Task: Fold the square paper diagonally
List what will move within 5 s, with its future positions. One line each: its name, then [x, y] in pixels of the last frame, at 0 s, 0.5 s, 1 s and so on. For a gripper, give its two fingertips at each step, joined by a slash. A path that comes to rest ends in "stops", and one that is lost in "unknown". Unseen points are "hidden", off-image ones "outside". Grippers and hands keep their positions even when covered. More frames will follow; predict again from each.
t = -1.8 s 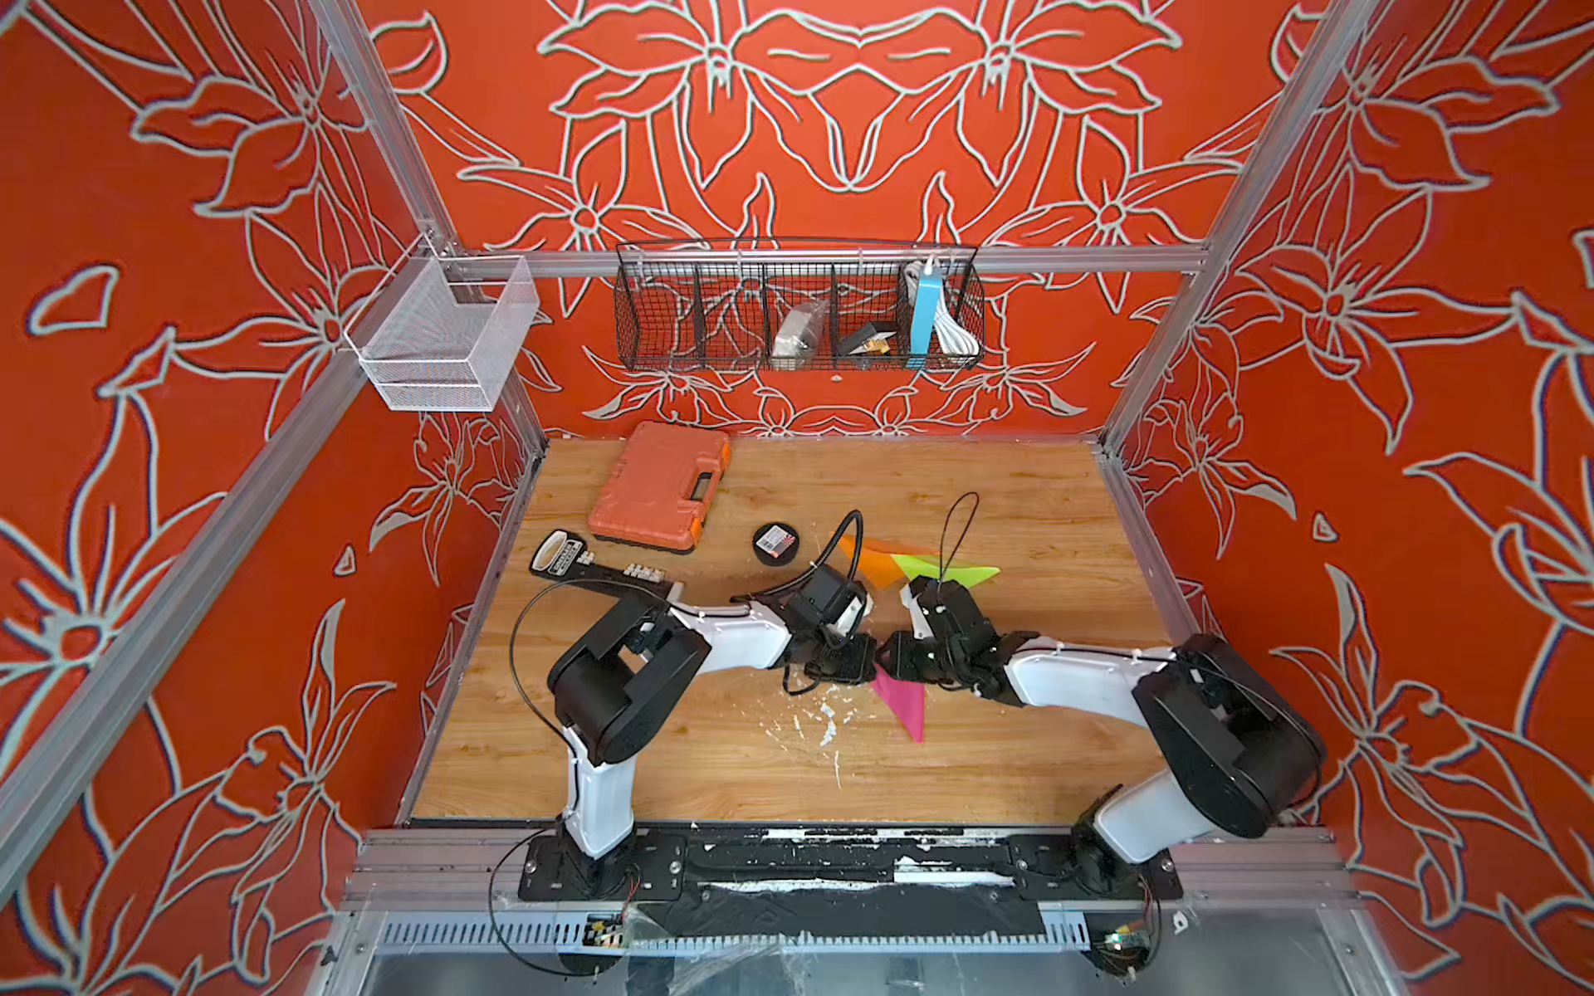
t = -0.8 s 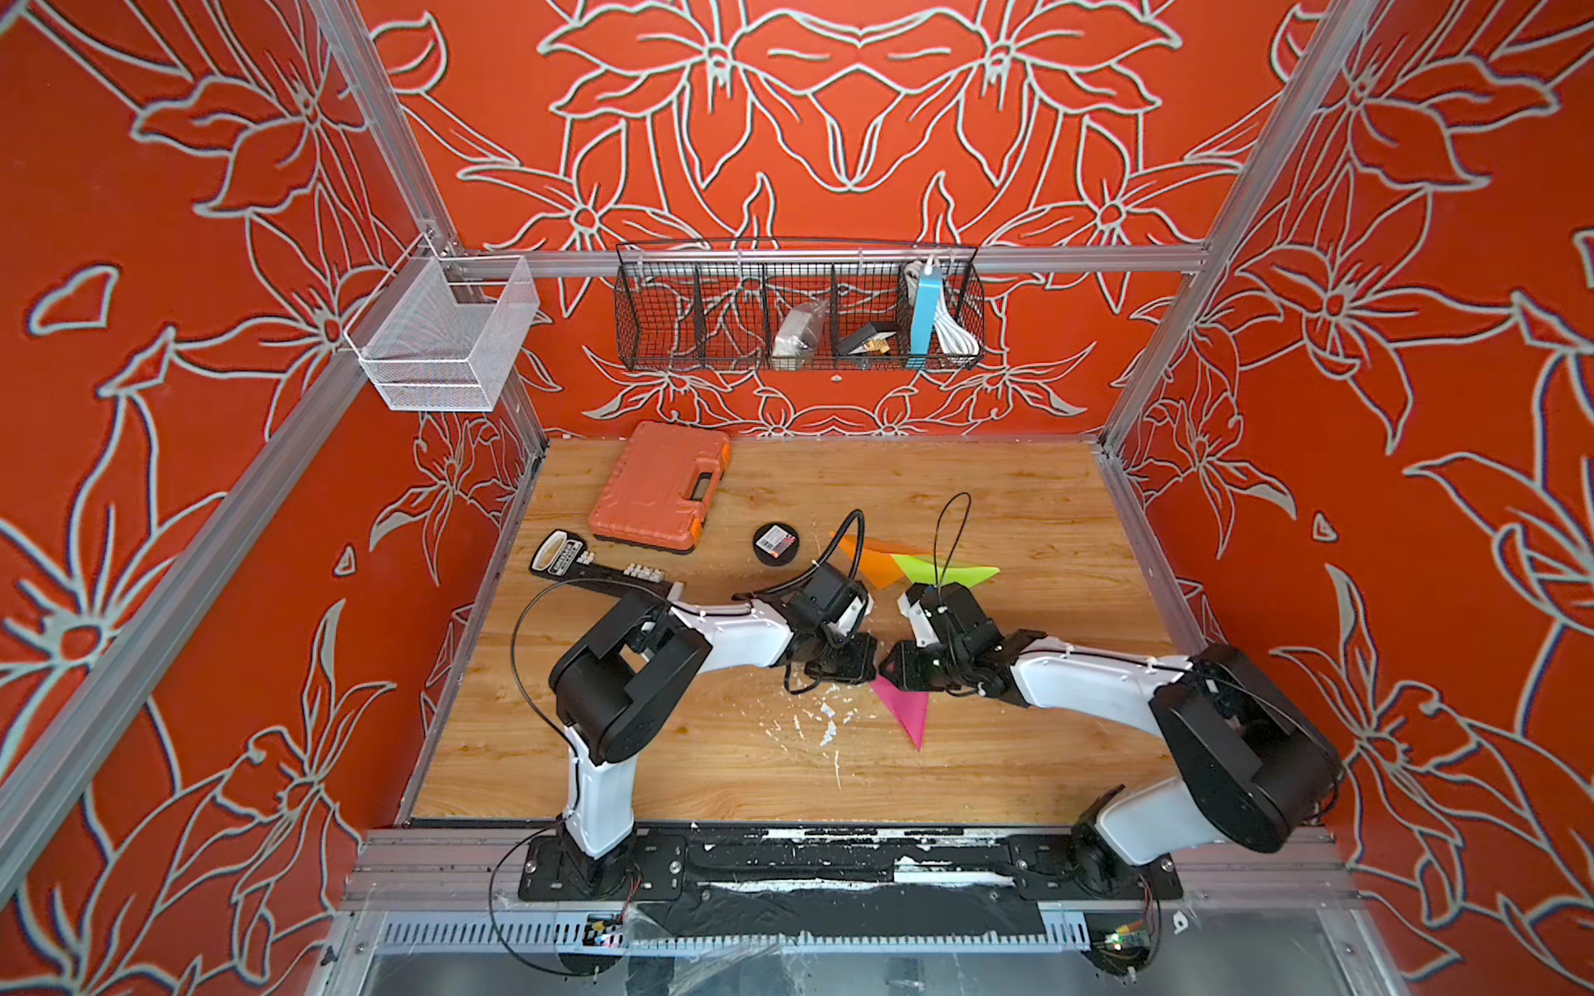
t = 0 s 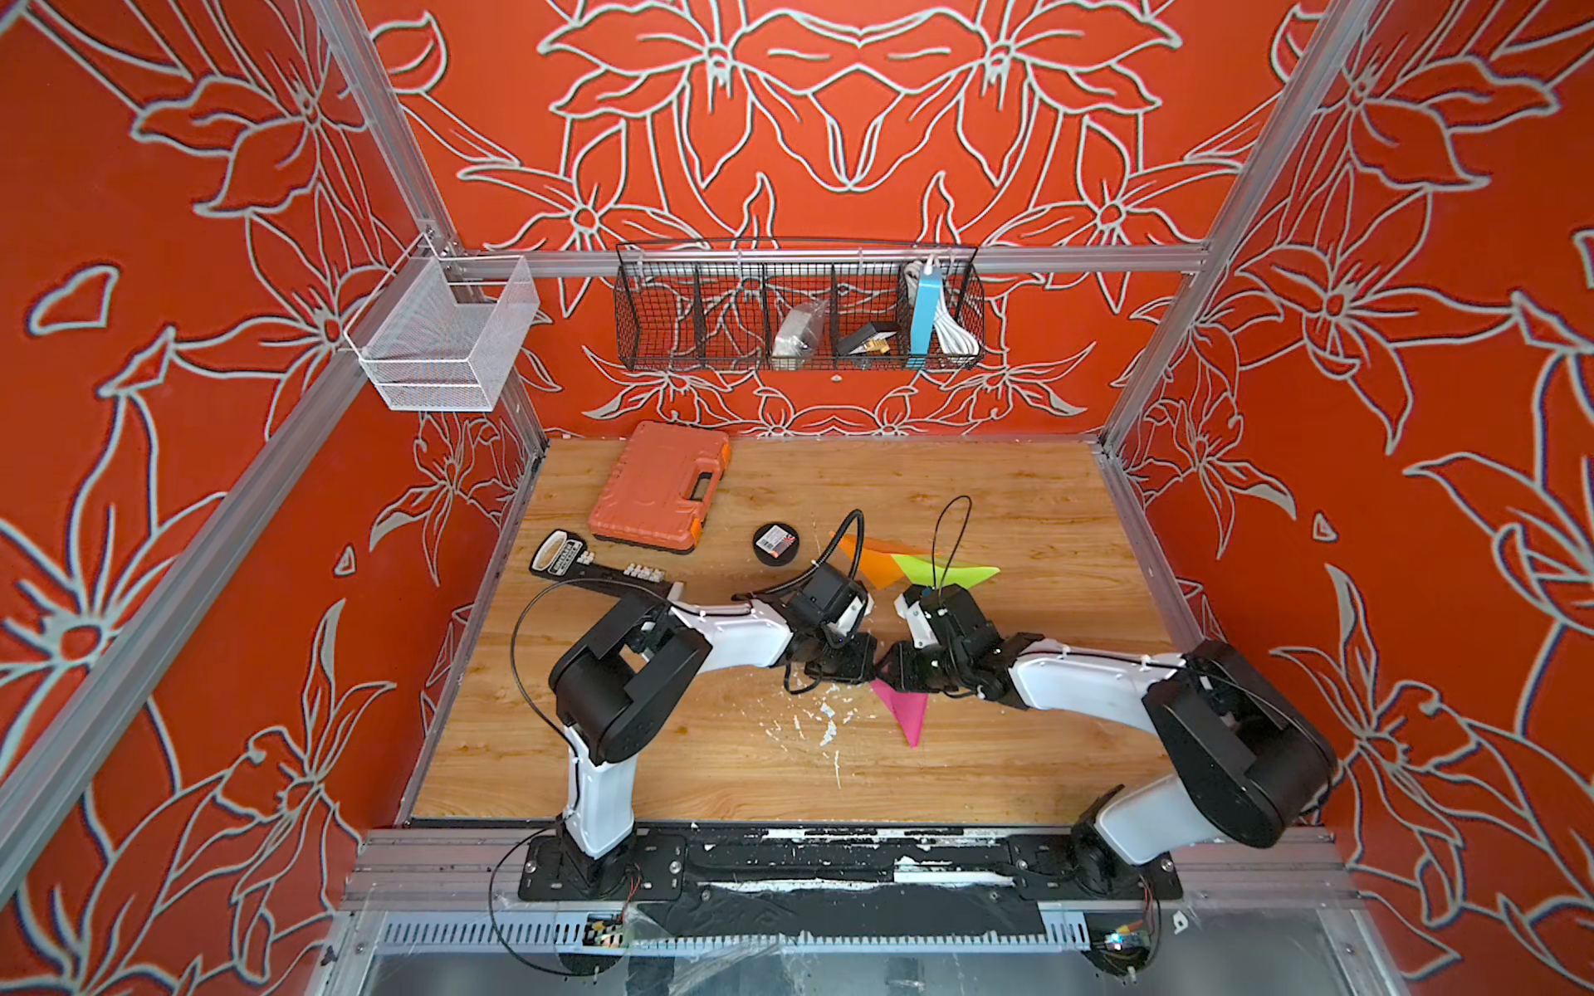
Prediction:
pink square paper: [907, 692] [907, 692] [905, 691] [904, 690] [914, 695] [924, 697] [912, 683] [901, 673] [892, 664] stops
robot's right gripper: [875, 672]/[888, 672] [876, 672]/[889, 673] [877, 673]/[889, 674] [881, 674]/[890, 674] [890, 669]/[900, 669] [935, 655]/[957, 662] [948, 681]/[994, 694] [926, 678]/[965, 689] [892, 663]/[924, 678] [867, 646]/[897, 659] [863, 628]/[891, 641]

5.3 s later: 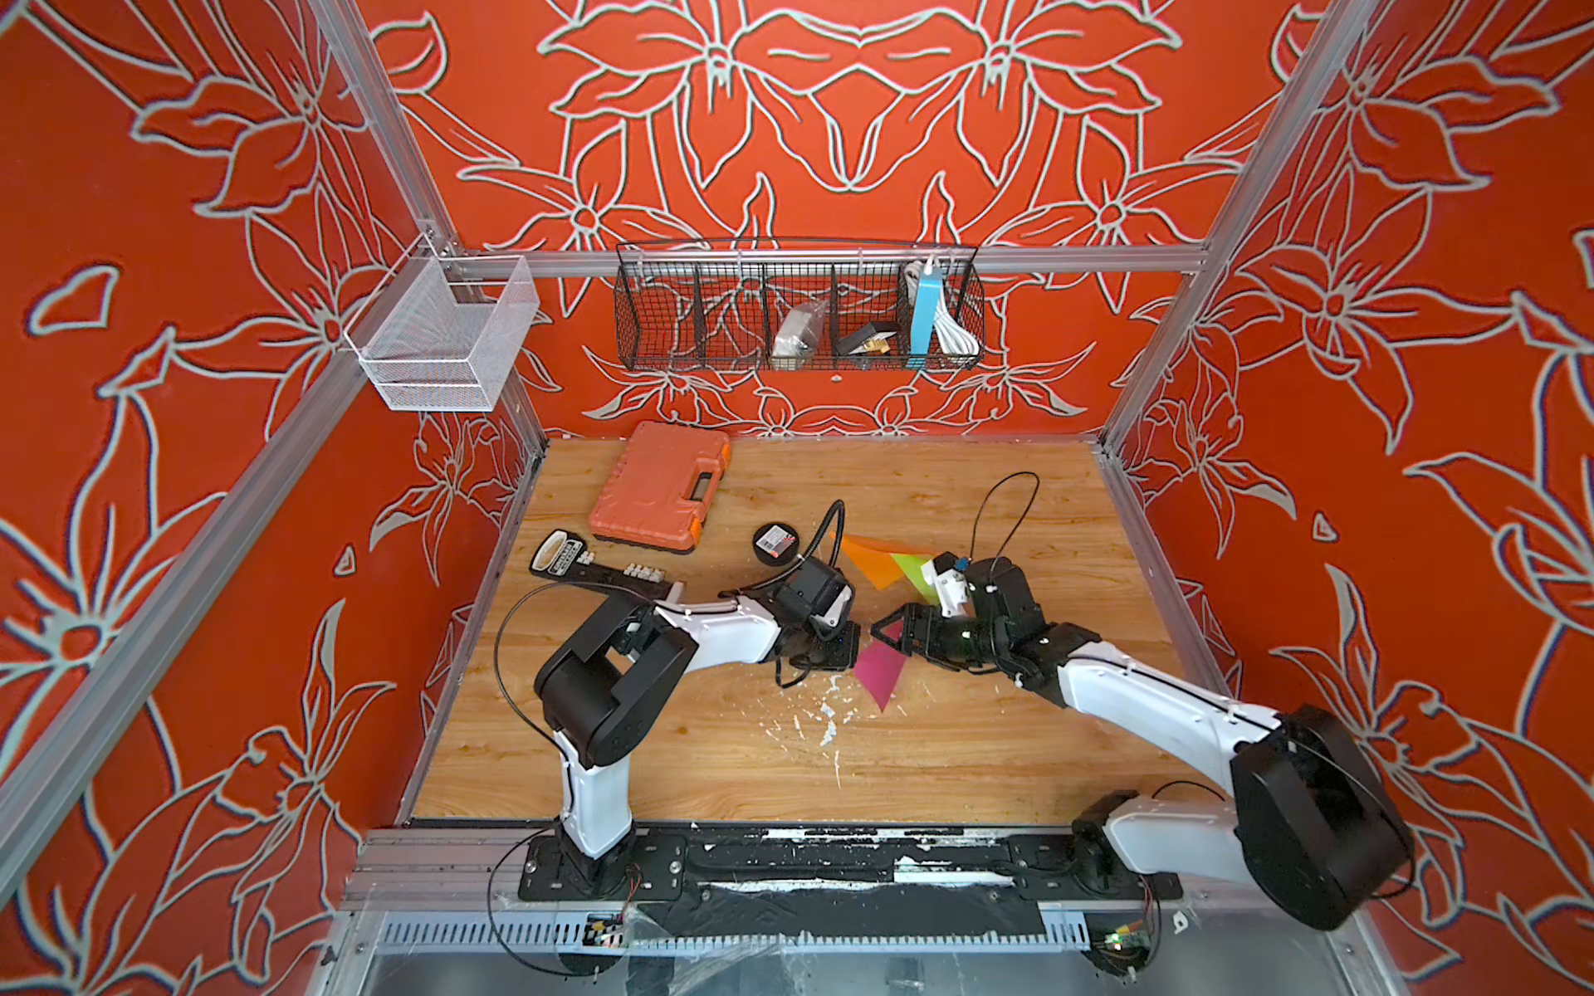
robot's right gripper: [872, 630]/[903, 642] [910, 640]/[942, 652] [928, 654]/[951, 662] [938, 683]/[956, 687] [950, 671]/[966, 676] [950, 667]/[963, 673] [946, 670]/[952, 673] [912, 657]/[914, 658] [886, 656]/[889, 658] [871, 654]/[876, 656] [863, 656]/[875, 659]

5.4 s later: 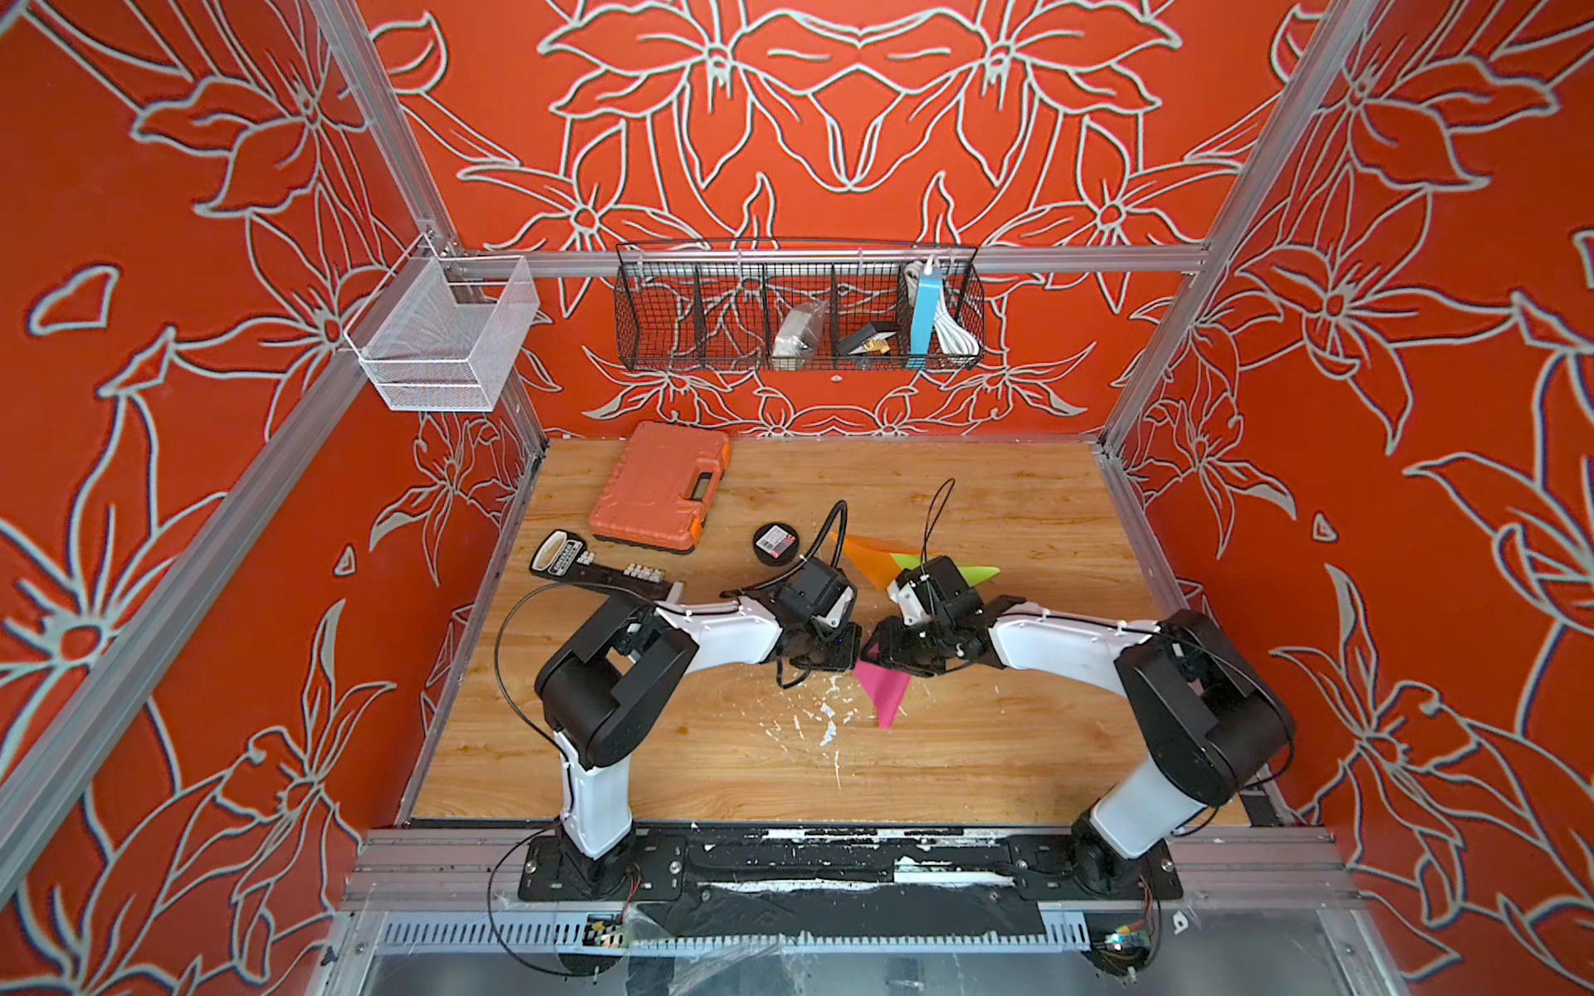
robot's right gripper: [862, 656]/[884, 662] [863, 668]/[883, 673] [866, 675]/[884, 679] [906, 666]/[949, 676] [924, 678]/[968, 694] [939, 682]/[985, 698] [936, 697]/[976, 714] [905, 676]/[936, 695] [894, 666]/[921, 685] [889, 650]/[914, 661] [913, 669]/[939, 683]

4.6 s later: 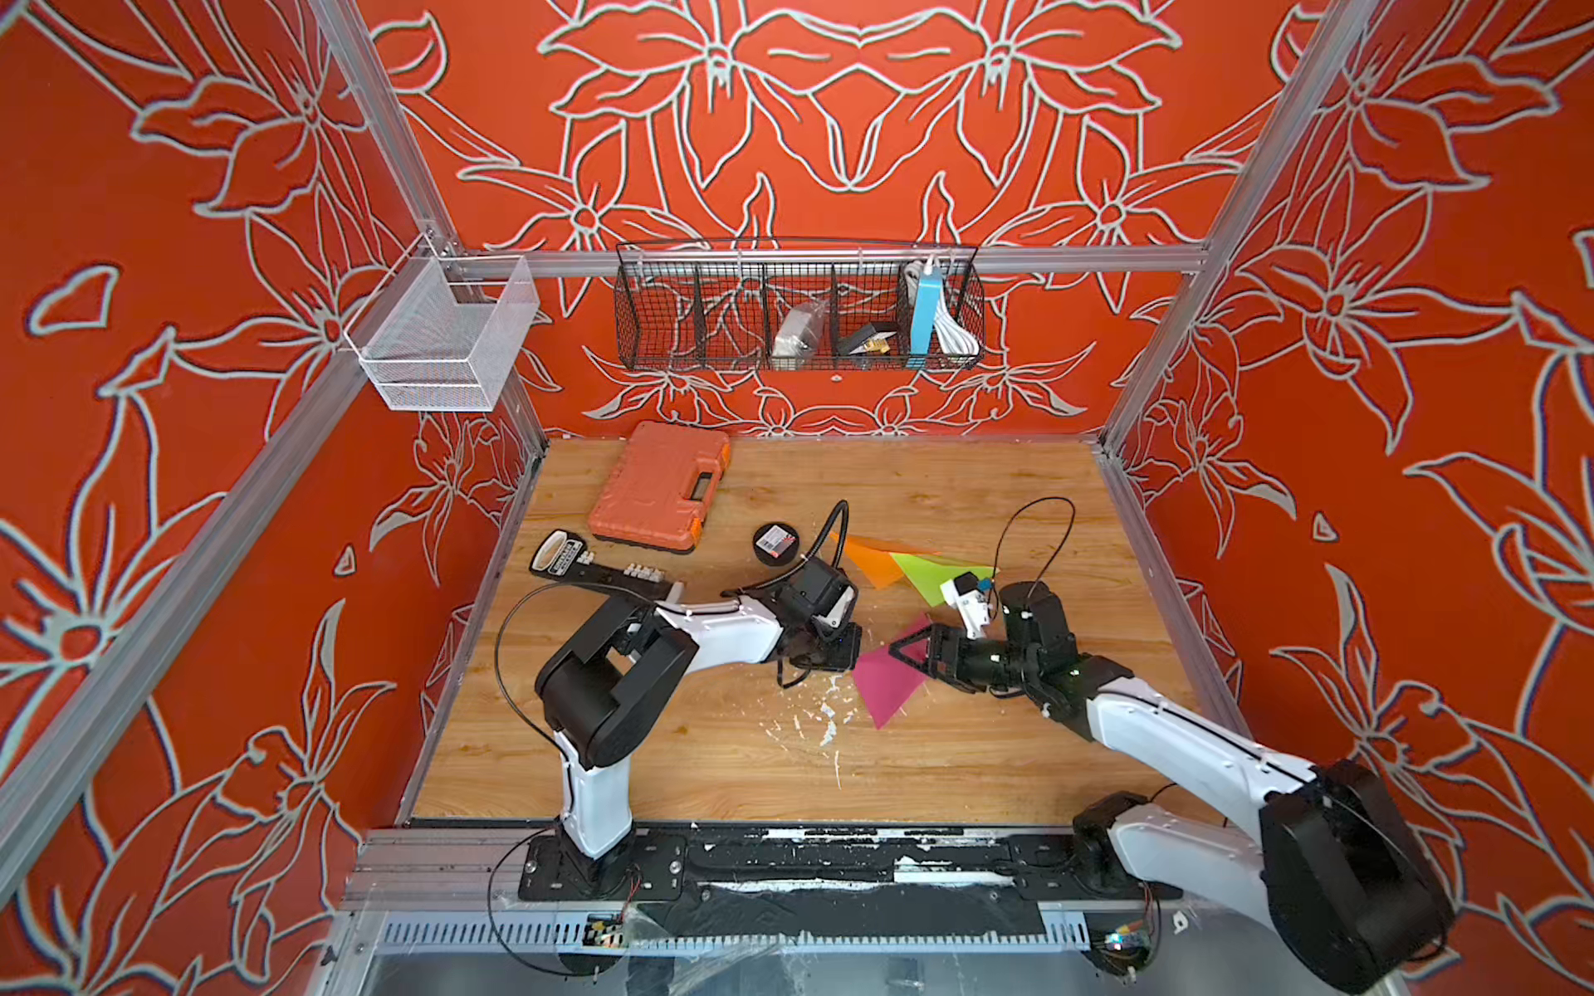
robot's right gripper: [891, 650]/[915, 662] [921, 670]/[943, 682] [942, 689]/[948, 692] [922, 673]/[925, 674] [893, 665]/[899, 667] [874, 661]/[883, 663] [862, 665]/[883, 670] [856, 663]/[883, 668] [866, 667]/[880, 669] stops

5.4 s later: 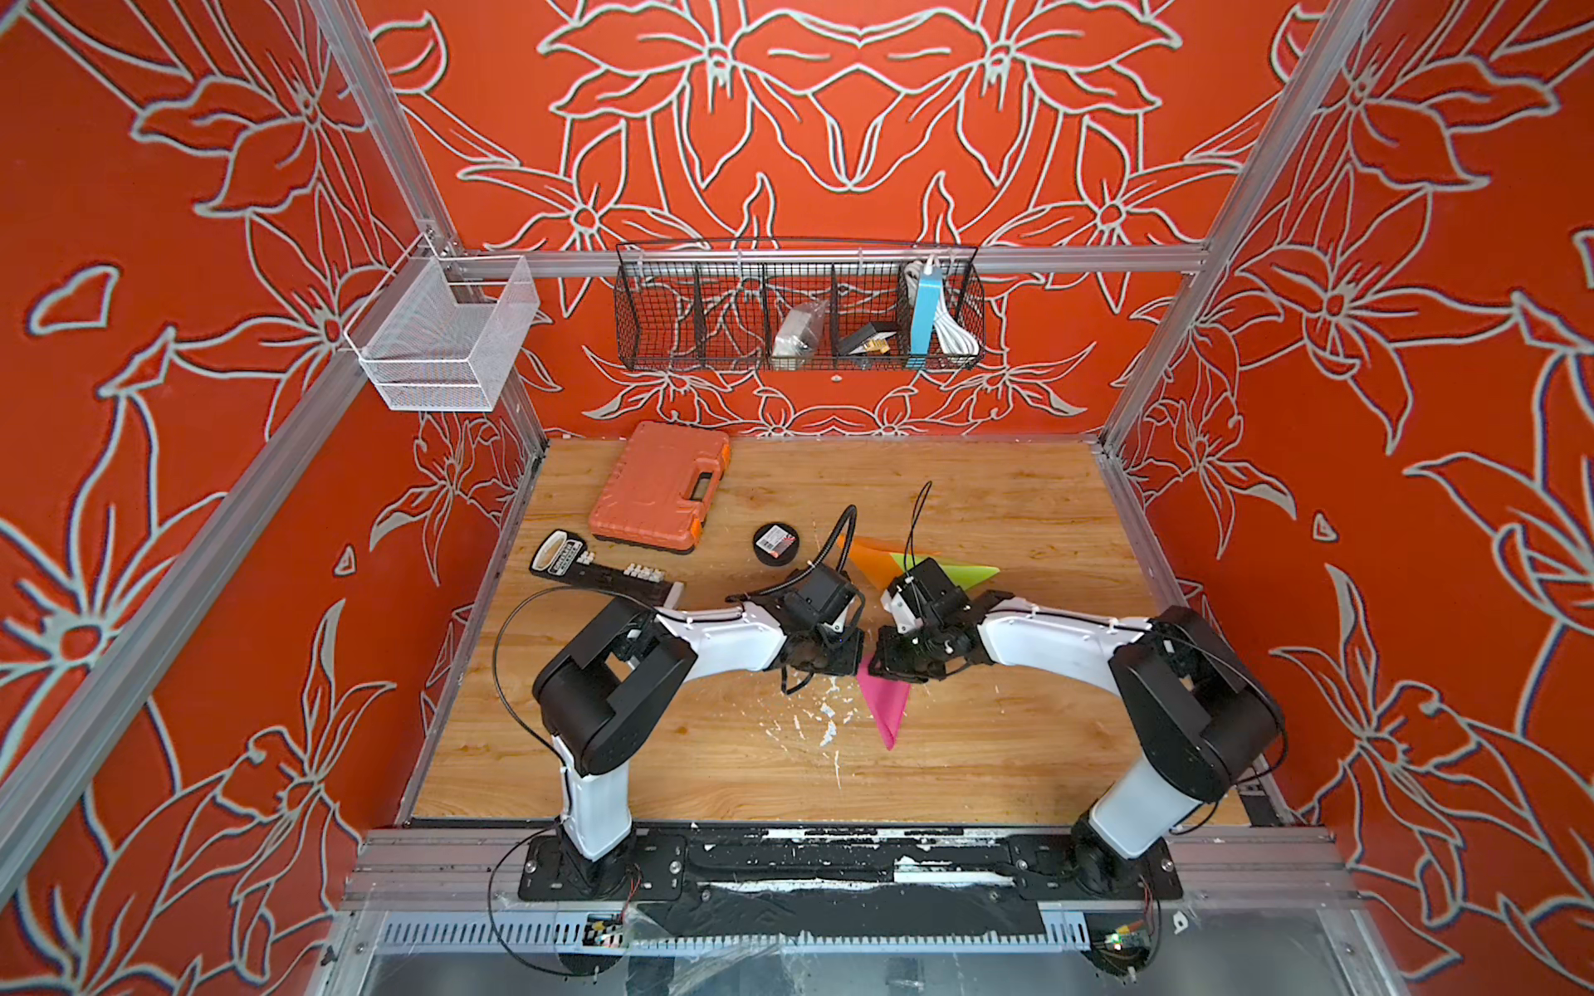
pink square paper: [884, 685] [884, 685] [884, 685] [887, 685] [890, 684] [897, 682] [905, 679] [914, 672] stops
robot's right gripper: [869, 671]/[880, 673] [867, 670]/[881, 672] [863, 664]/[877, 666] [859, 661]/[872, 663] [856, 657]/[867, 659] [858, 658]/[860, 659] [857, 660]/[859, 661] [883, 632]/[889, 633] [933, 641]/[975, 651] [948, 650]/[989, 663] [943, 650]/[982, 663]

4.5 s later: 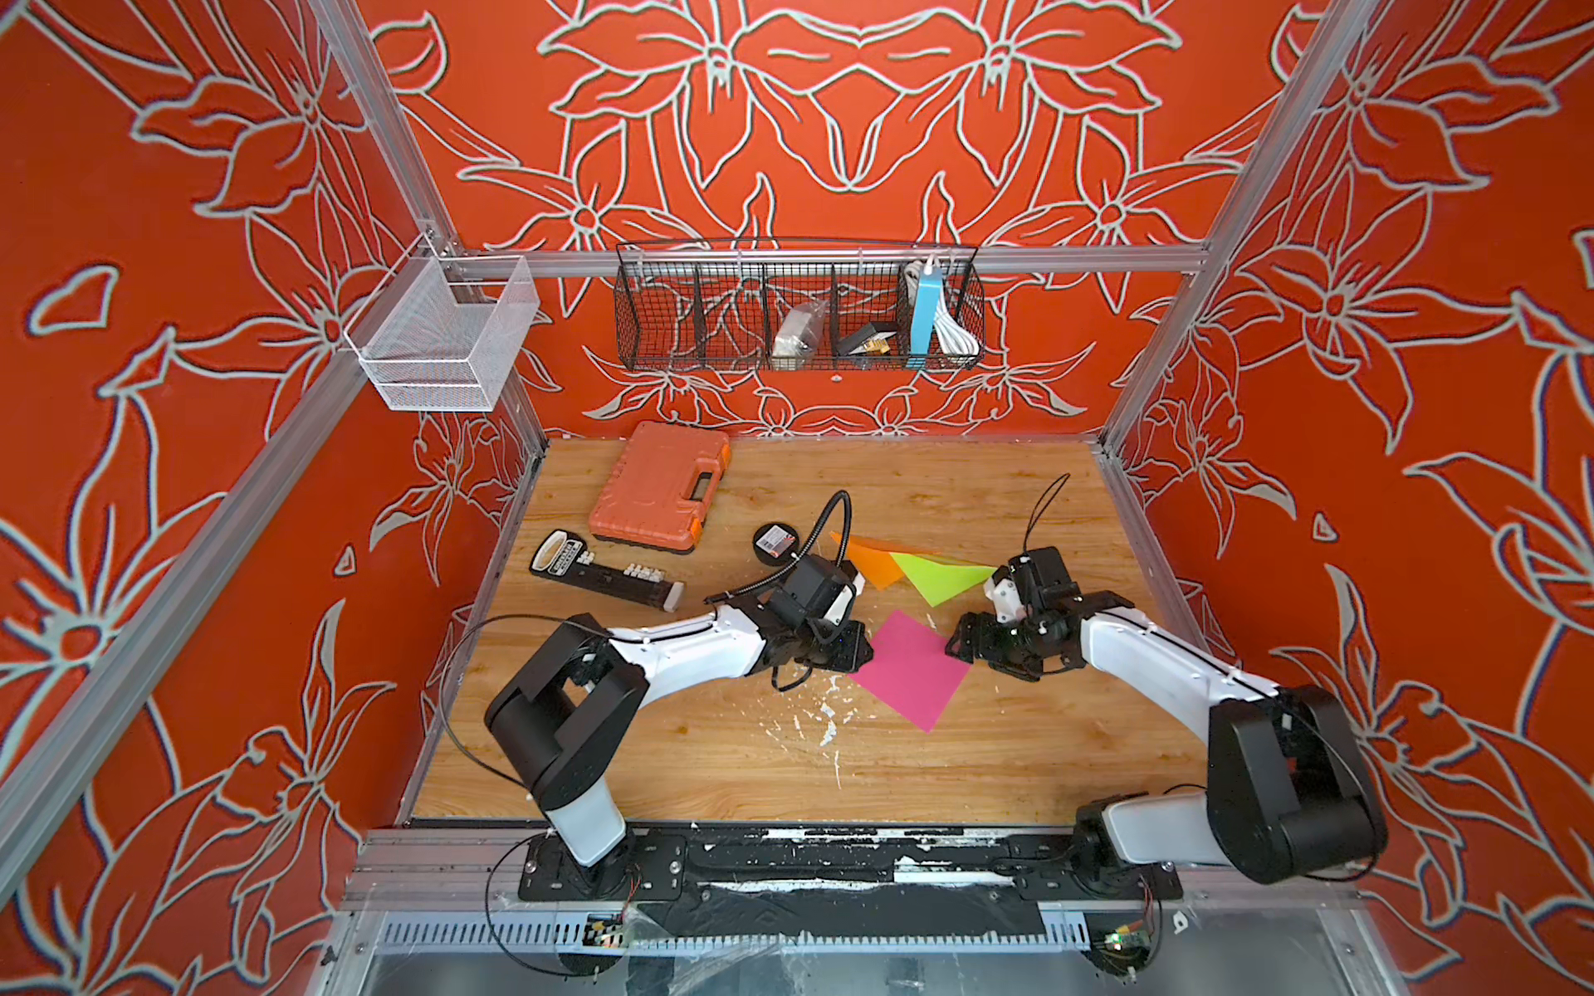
robot's right gripper: [948, 650]/[989, 663] [943, 650]/[982, 663] [914, 641]/[943, 656] [892, 650]/[915, 663] [899, 646]/[920, 658] [925, 641]/[939, 647] [933, 640]/[934, 640] [901, 655]/[901, 655] [885, 650]/[886, 650] [877, 645]/[879, 645] [900, 640]/[900, 641]

